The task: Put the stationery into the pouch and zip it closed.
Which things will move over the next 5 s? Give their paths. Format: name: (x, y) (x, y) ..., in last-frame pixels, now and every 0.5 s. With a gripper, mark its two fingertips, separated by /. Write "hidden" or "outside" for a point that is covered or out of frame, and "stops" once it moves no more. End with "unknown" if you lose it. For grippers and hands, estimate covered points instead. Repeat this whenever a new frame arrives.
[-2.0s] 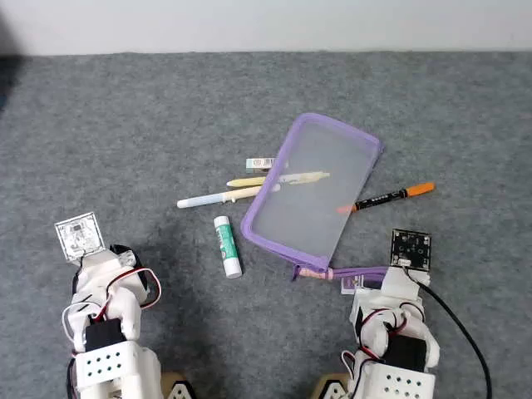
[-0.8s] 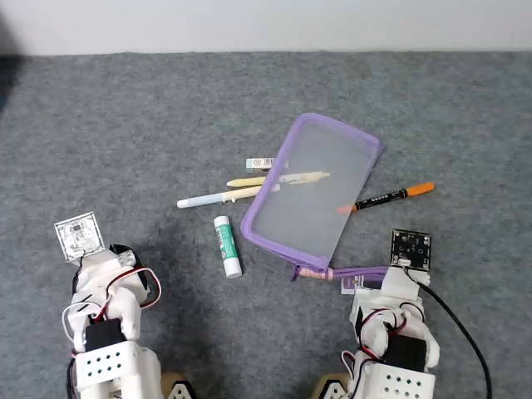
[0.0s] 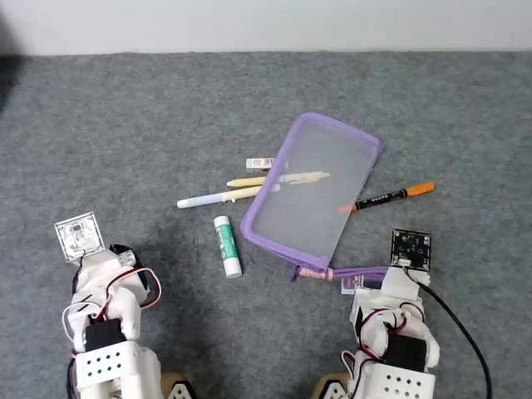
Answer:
left gripper: (108, 248)/(113, 245) (108, 248)/(113, 245) (108, 248)/(113, 245) (108, 248)/(113, 245) (119, 229)/(124, 227) (106, 198)/(111, 196) (101, 206)/(106, 204) (96, 206)/(101, 205) (98, 211)/(103, 210) (101, 219)/(106, 219) (102, 222)/(107, 222)
right gripper: (378, 278)/(384, 278) (378, 278)/(384, 278) (378, 278)/(384, 278) (378, 278)/(384, 278) (378, 278)/(384, 278) (378, 278)/(384, 278) (375, 278)/(381, 278) (365, 277)/(373, 276) (360, 269)/(377, 266) (348, 235)/(375, 224) (338, 255)/(367, 236)

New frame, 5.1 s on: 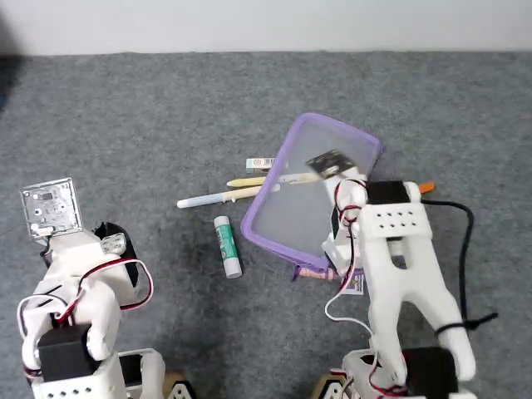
translucent purple zip pouch: (313, 191) (312, 191) (310, 187) (315, 179) (324, 173) (330, 169) (330, 171) (330, 175) (332, 181) (342, 160) (347, 159)
left gripper: (102, 223)/(107, 222) (102, 223)/(107, 222) (102, 223)/(107, 222) (102, 223)/(107, 222) (102, 223)/(107, 222) (102, 222)/(107, 222) (101, 221)/(106, 220) (102, 221)/(107, 221) (102, 224)/(107, 224) (91, 215)/(96, 214) (94, 216)/(99, 215)
right gripper: (337, 262)/(366, 241) (320, 274)/(342, 256) (317, 269)/(330, 260) (331, 264)/(340, 259) (362, 264)/(370, 259) (377, 263)/(385, 258) (367, 264)/(375, 260) (359, 272)/(367, 267) (359, 282)/(367, 277) (387, 214)/(394, 209) (384, 162)/(390, 157)

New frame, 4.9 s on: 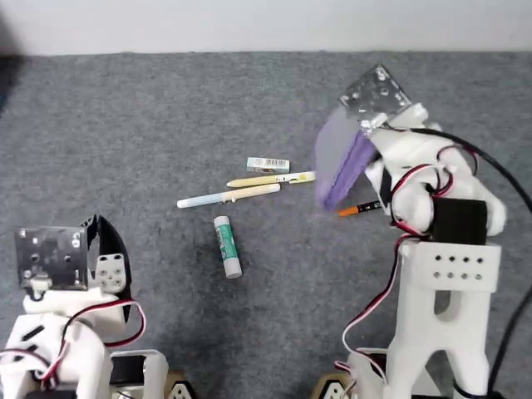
translucent purple zip pouch: (349, 155) (339, 176) (293, 173) (289, 175) (289, 175) (289, 176) (288, 176) (292, 174) (307, 180) (322, 183) (327, 185)
left gripper: (94, 215)/(99, 214) (94, 217)/(99, 217) (110, 218)/(158, 219) (181, 195)/(228, 204) (235, 193)/(278, 210) (251, 185)/(292, 202) (268, 195)/(306, 214) (260, 185)/(298, 204) (256, 185)/(293, 204) (254, 186)/(290, 206) (237, 176)/(272, 192)
right gripper: (391, 158)/(397, 153) (356, 176)/(362, 171) (322, 218)/(327, 213) (322, 218)/(327, 213) (322, 218)/(328, 213) (323, 219)/(329, 214) (322, 219)/(328, 214) (318, 222)/(324, 217) (313, 225)/(319, 220) stops

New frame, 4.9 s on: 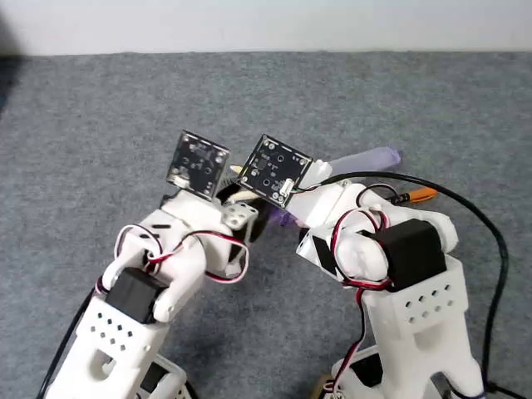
translucent purple zip pouch: (328, 184) (321, 189) (322, 192) (301, 173) (314, 175) (308, 187) (302, 187) (297, 184) (293, 181) (292, 186) (284, 206)
left gripper: (241, 182)/(277, 199) (220, 154)/(253, 163) (233, 181)/(263, 190) (273, 192)/(308, 206) (257, 177)/(287, 189) (231, 156)/(261, 165) (241, 164)/(271, 175) (259, 180)/(288, 193) (277, 196)/(306, 212) (226, 213)/(257, 226) (188, 199)/(221, 207)
right gripper: (309, 226)/(315, 221) (318, 223)/(324, 218) (321, 226)/(327, 221) (318, 212)/(324, 207) (318, 217)/(324, 212) (318, 219)/(324, 214) (311, 201)/(317, 196) (302, 178)/(308, 173) (293, 155)/(299, 150) (291, 168)/(297, 163) (282, 222)/(288, 217)

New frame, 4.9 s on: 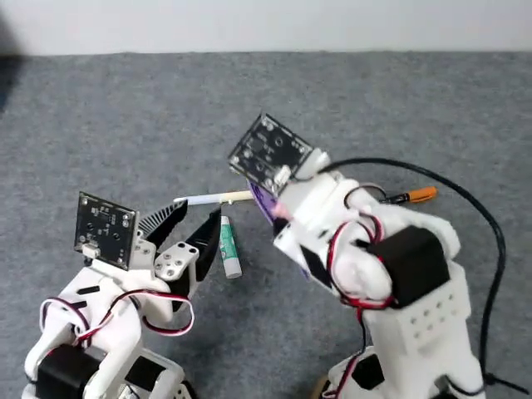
translucent purple zip pouch: (287, 208) (271, 201) (270, 198) (258, 198) (254, 204) (254, 202) (249, 202) (244, 203) (252, 207) (250, 204) (248, 201)
left gripper: (188, 199)/(221, 208) (186, 196)/(220, 204) (190, 189)/(225, 199) (214, 206)/(245, 220) (195, 198)/(226, 213) (207, 207)/(227, 221) (197, 213)/(208, 221) (179, 219)/(185, 218) (187, 230)/(194, 229) (185, 218)/(192, 221) (183, 206)/(190, 213)
right gripper: (283, 217)/(289, 212) (277, 242)/(283, 237) (277, 241)/(283, 236) (270, 246)/(276, 241) (271, 246)/(277, 241) (271, 246)/(277, 241) (296, 251)/(302, 246) (333, 257)/(339, 252) (348, 254)/(354, 249) (356, 246)/(362, 241) (364, 238)/(370, 233)

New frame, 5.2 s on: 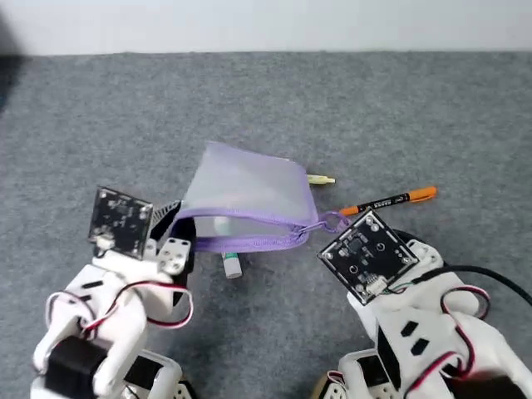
translucent purple zip pouch: (247, 200) (204, 205) (159, 233) (152, 248) (145, 248) (138, 249) (136, 249) (136, 249) (136, 249) (152, 239) (173, 220)
green and white glue stick: (228, 247) (228, 247) (228, 247) (228, 247) (228, 247) (228, 247) (228, 247) (236, 243) (254, 223) (265, 200) (259, 170)
left gripper: (182, 201)/(190, 209) (133, 217)/(141, 227) (94, 244)/(103, 250) (91, 254)/(100, 258) (81, 256)/(89, 259) (71, 258)/(78, 260) (66, 259)/(74, 260) (66, 259)/(74, 260) (70, 258)/(77, 259) (93, 249)/(101, 249) (117, 232)/(125, 233)
right gripper: (367, 235)/(373, 230) (341, 227)/(347, 222) (290, 235)/(296, 230) (271, 236)/(278, 230) (249, 238)/(265, 227) (227, 240)/(252, 225) (215, 243)/(242, 229) (224, 242)/(244, 233) (243, 223)/(261, 216) (253, 199)/(273, 192) (248, 175)/(270, 165)

